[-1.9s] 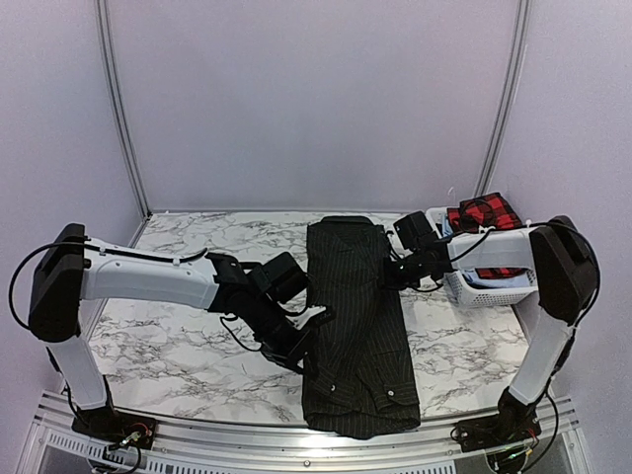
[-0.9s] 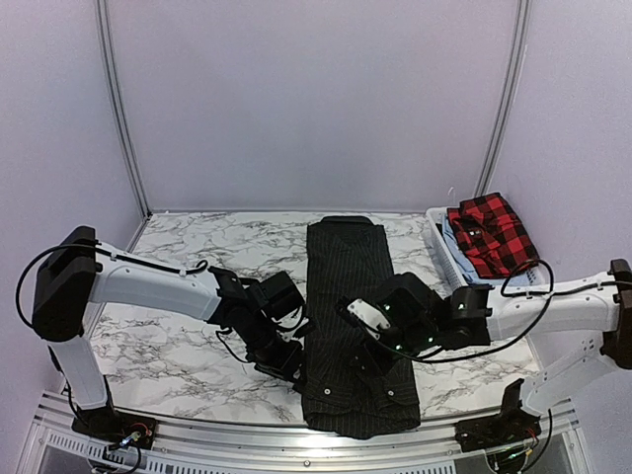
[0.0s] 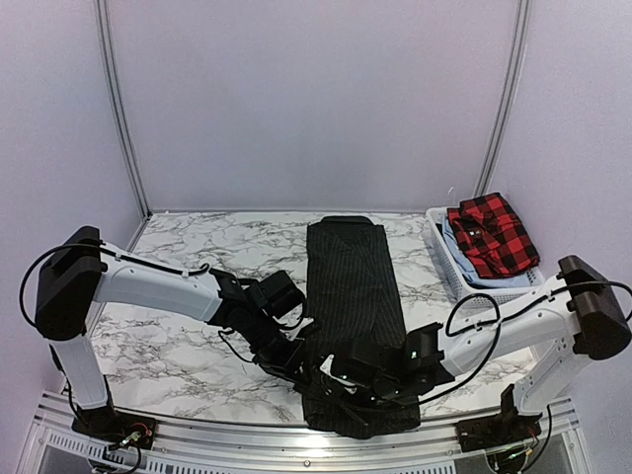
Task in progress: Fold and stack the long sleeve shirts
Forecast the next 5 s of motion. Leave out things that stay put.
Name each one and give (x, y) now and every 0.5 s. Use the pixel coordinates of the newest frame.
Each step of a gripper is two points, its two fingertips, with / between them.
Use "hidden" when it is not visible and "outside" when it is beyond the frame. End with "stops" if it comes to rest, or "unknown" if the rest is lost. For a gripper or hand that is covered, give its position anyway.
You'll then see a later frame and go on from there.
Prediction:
black pinstriped shirt: (355, 330) (355, 330) (355, 330) (355, 330) (355, 330) (355, 330) (344, 323) (322, 312) (301, 300) (300, 305) (299, 309)
robot's left gripper: (302, 382)/(309, 383) (307, 385)/(307, 385) (306, 386)/(309, 386) (296, 346)/(303, 345) (300, 275)/(314, 274) (301, 261)/(315, 259) (313, 261)/(313, 261) (265, 248)/(265, 248) (252, 245)/(261, 242) (261, 247)/(271, 244) (271, 349)/(278, 349)
robot's right gripper: (340, 411)/(349, 399) (342, 398)/(344, 396) (350, 389)/(350, 389) (347, 397)/(358, 383) (380, 281)/(399, 279) (390, 268)/(404, 269) (387, 273)/(399, 273) (374, 275)/(389, 275) (354, 297)/(368, 295) (345, 335)/(350, 333) (349, 377)/(352, 375)

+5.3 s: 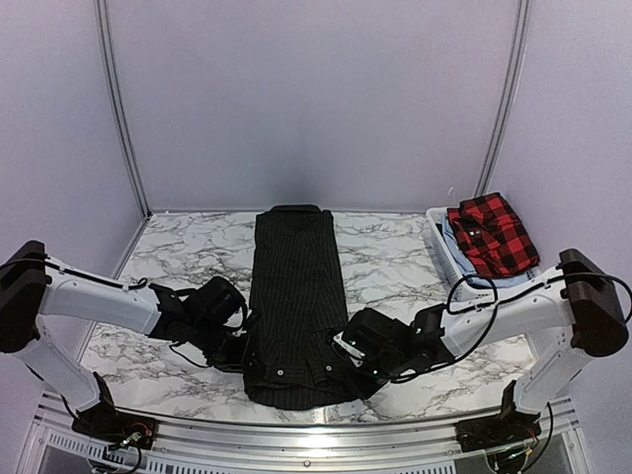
black pinstriped shirt: (298, 312) (298, 312) (298, 312) (298, 312) (298, 312) (298, 300) (298, 284) (299, 272) (300, 268) stops
robot's left gripper: (257, 370)/(265, 370) (248, 361)/(260, 360) (235, 377)/(250, 374) (243, 379)/(256, 376) (254, 381)/(259, 379) (258, 379)/(258, 379) (263, 323)/(263, 323) (261, 291)/(261, 291) (255, 284)/(267, 276) (239, 256)/(256, 247) (253, 292)/(259, 290)
robot's right gripper: (344, 389)/(348, 386) (355, 371)/(371, 366) (355, 371)/(369, 371) (350, 373)/(362, 374) (346, 374)/(353, 375) (355, 374)/(355, 374) (342, 315)/(342, 315) (338, 274)/(338, 274) (332, 256)/(338, 258) (342, 241)/(355, 244) (321, 273)/(329, 271)

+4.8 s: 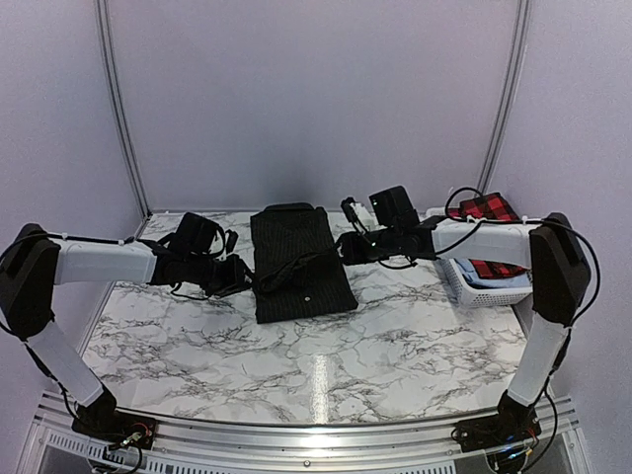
black pinstriped shirt: (299, 267) (299, 267) (299, 267) (299, 267) (299, 267) (299, 267) (303, 282) (307, 298) (309, 304) stops
robot's left gripper: (249, 284)/(257, 281) (267, 283)/(272, 282) (264, 246)/(273, 243) (238, 268)/(252, 261) (252, 313)/(266, 311) (261, 320)/(268, 320) (266, 353)/(266, 353) (245, 338)/(263, 335) (246, 320)/(268, 317) (268, 308)/(276, 306) (280, 294)/(280, 294)
robot's right gripper: (330, 254)/(340, 253) (321, 284)/(329, 282) (330, 300)/(338, 298) (337, 279)/(349, 277) (345, 304)/(356, 301) (347, 308)/(351, 307) (358, 333)/(358, 333) (354, 331)/(369, 329) (340, 293)/(355, 292) (340, 292)/(347, 291) (353, 276)/(353, 276)

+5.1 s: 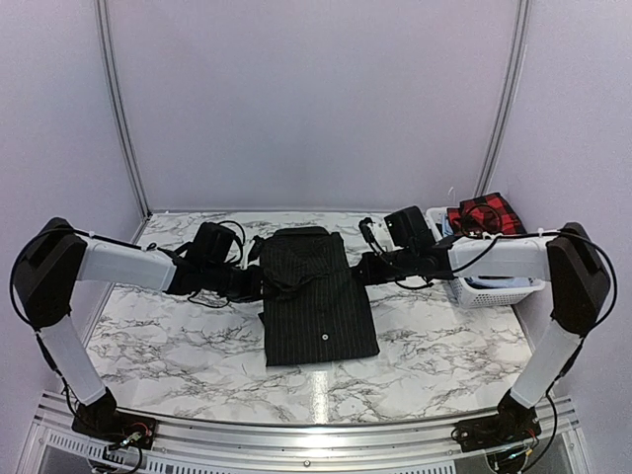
robot's left gripper: (277, 292)/(277, 292) (264, 303)/(275, 300) (253, 279)/(261, 278) (263, 286)/(270, 285) stops
robot's right gripper: (354, 273)/(354, 273) (349, 286)/(359, 285) (334, 267)/(346, 265) (316, 281)/(326, 279) (306, 290)/(315, 288) (303, 294)/(312, 292) (305, 290)/(306, 289) (312, 286)/(312, 286) (305, 289)/(311, 287) (300, 291)/(306, 290) (303, 290)/(303, 290)

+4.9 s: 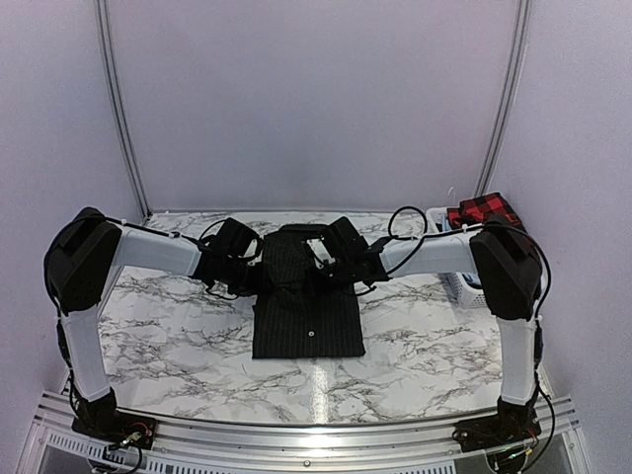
robot's left gripper: (266, 288)/(272, 287) (267, 288)/(273, 287) (267, 288)/(273, 287) (267, 288)/(273, 287) (267, 288)/(273, 287) (265, 286)/(270, 286) (256, 279)/(265, 278) (248, 290)/(258, 289) (246, 338)/(257, 337) (249, 349)/(260, 347) (250, 350)/(261, 349)
robot's right gripper: (303, 291)/(303, 291) (301, 291)/(307, 290) (298, 294)/(307, 293) (302, 292)/(302, 292) (302, 281)/(302, 281) (316, 284)/(316, 284) (298, 296)/(300, 295) (293, 298)/(299, 296) (299, 287)/(312, 284) (317, 300)/(330, 297) (322, 305)/(339, 300)

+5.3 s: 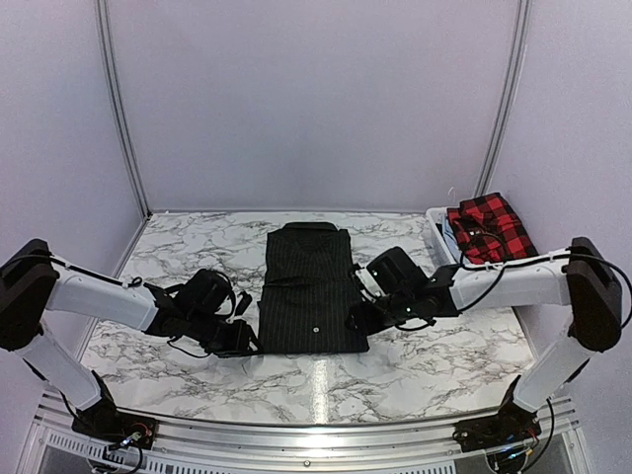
black pinstriped shirt: (311, 291) (311, 291) (311, 291) (311, 291) (310, 290) (306, 282) (302, 274) (313, 294) (319, 308) (320, 315) (321, 320)
robot's left gripper: (252, 352)/(262, 351) (253, 351)/(262, 352) (256, 353)/(265, 355) (261, 352)/(269, 354) (262, 353)/(266, 354) (260, 359)/(260, 359) (259, 248)/(259, 248) (269, 262)/(269, 262) (263, 320)/(263, 320) (270, 285)/(270, 285) (275, 277)/(276, 277)
robot's right gripper: (346, 325)/(360, 320) (363, 357)/(374, 352) (360, 358)/(368, 353) (362, 354)/(365, 352) (363, 353)/(363, 353) (365, 347)/(365, 347) (332, 236)/(332, 236) (336, 257)/(336, 257) (349, 290)/(349, 290) (363, 278)/(363, 278) (371, 285)/(371, 285)

